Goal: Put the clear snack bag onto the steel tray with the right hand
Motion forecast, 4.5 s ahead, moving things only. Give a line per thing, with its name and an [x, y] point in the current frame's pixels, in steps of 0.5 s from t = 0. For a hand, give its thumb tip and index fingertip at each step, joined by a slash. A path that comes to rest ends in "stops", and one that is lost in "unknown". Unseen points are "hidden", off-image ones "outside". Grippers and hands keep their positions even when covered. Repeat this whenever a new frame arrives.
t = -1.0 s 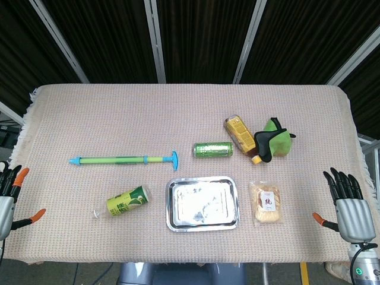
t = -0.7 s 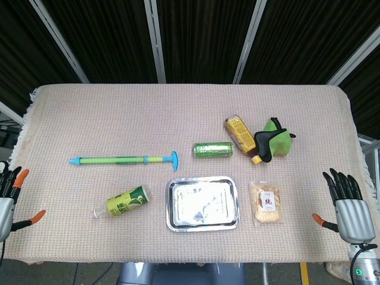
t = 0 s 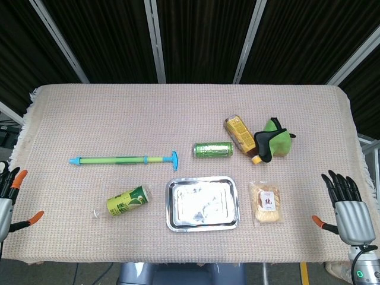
clear snack bag: [265, 203] [265, 203] [265, 203] [265, 203] [265, 203] [261, 204] [220, 208] [200, 207] stops
right hand: [312, 216]/[322, 175] [300, 217]/[301, 174] [275, 220]/[265, 179] [266, 225]/[250, 188] [265, 222]/[252, 195] [259, 220]/[251, 200] [221, 220]/[209, 200] [205, 221]/[181, 192] [230, 207]/[209, 171] [286, 202]/[285, 161]

